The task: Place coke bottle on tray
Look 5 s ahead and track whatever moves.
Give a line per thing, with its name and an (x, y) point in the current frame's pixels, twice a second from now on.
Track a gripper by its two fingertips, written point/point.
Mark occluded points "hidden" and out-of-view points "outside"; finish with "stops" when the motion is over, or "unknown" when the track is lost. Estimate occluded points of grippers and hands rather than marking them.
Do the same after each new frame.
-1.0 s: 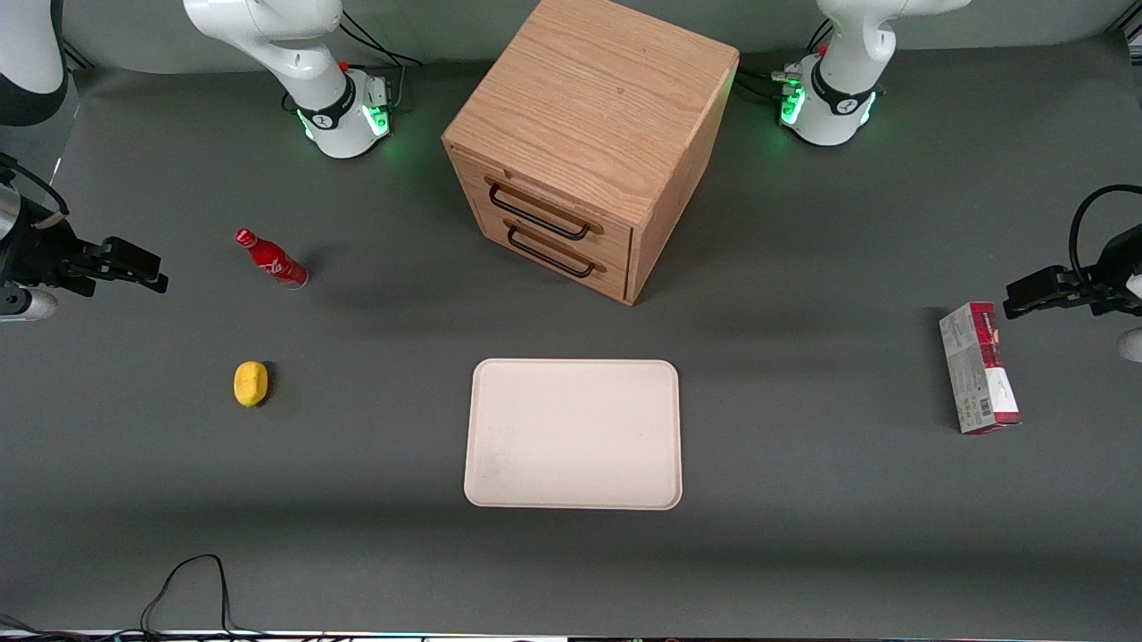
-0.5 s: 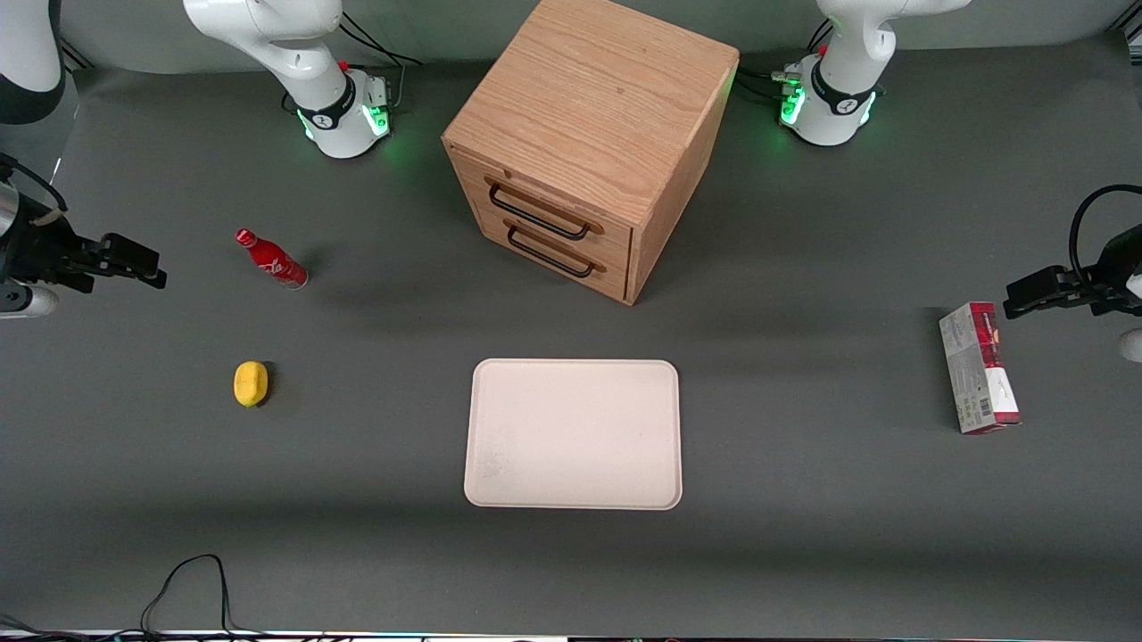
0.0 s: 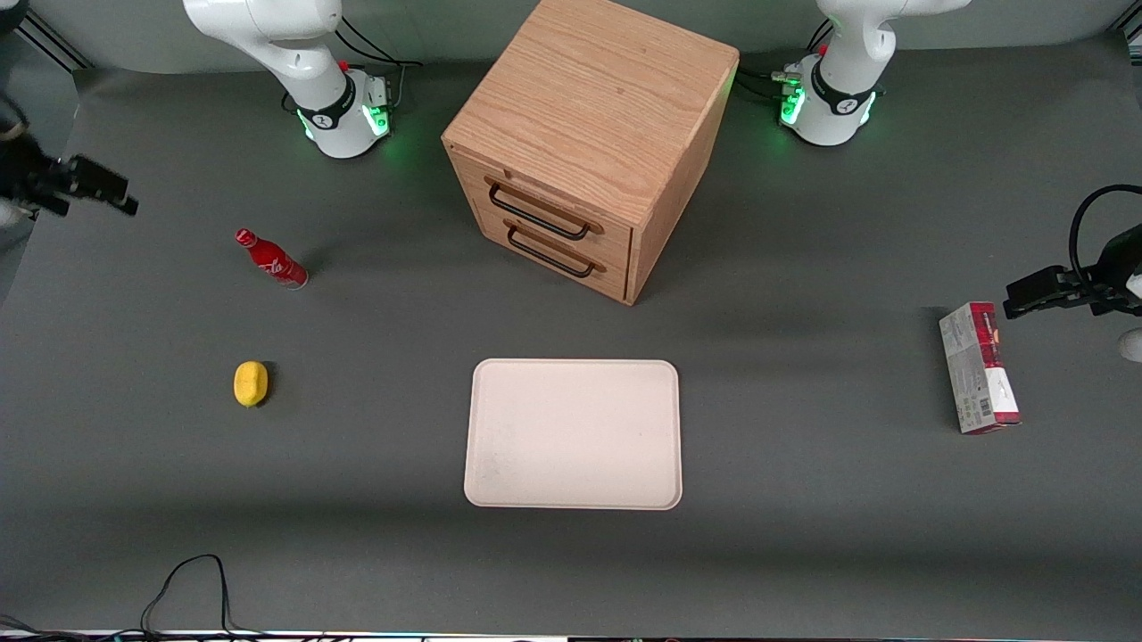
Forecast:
red coke bottle: (275, 260) (275, 260) (275, 260) (275, 260) (275, 260) (275, 260) (275, 260) (255, 256) (213, 239) (152, 226) (197, 280)
gripper: (74, 209)/(136, 208) (116, 172)/(175, 168) (169, 219)/(222, 215) (206, 239)/(253, 237) (221, 246)/(267, 243) (228, 249)/(272, 247) (236, 249)/(269, 248) (246, 249)/(261, 248) (179, 229)/(197, 228) (76, 188)/(100, 185) (141, 279)/(166, 272)

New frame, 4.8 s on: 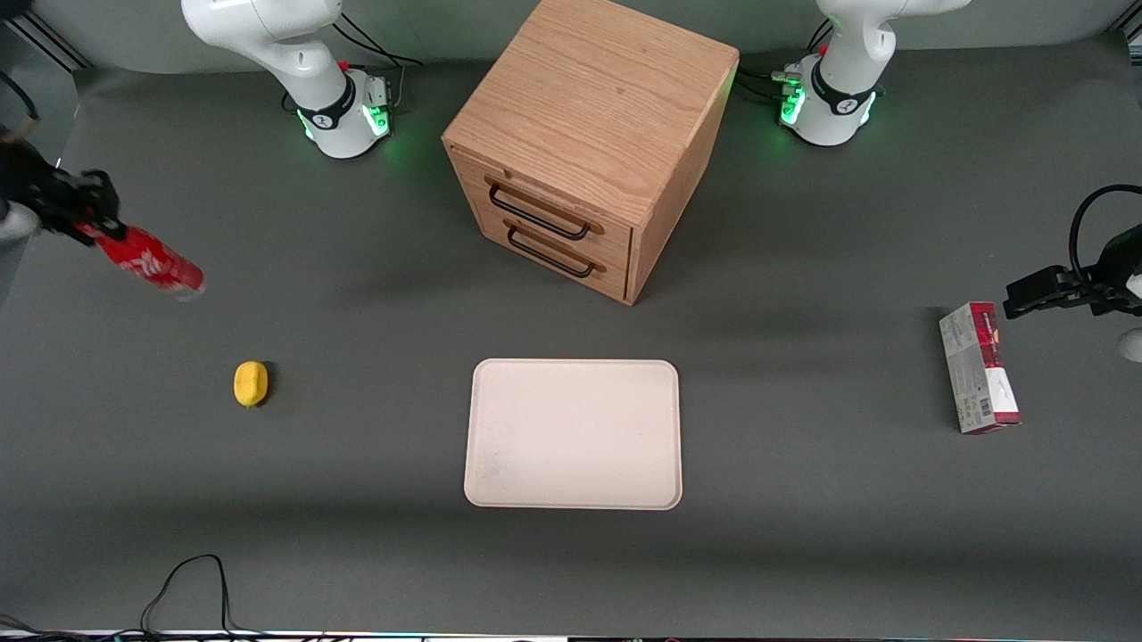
red coke bottle: (148, 260) (294, 320) (423, 376) (469, 419) (483, 458) stops
gripper: (101, 243)/(127, 239) (249, 348)/(274, 338) (411, 356)/(433, 343) (451, 414)/(470, 401) (470, 457)/(487, 446) (468, 461)/(492, 445) (454, 471)/(503, 439) (412, 437)/(471, 401) (293, 379)/(362, 349) (153, 332)/(219, 318) (116, 312)/(182, 303)

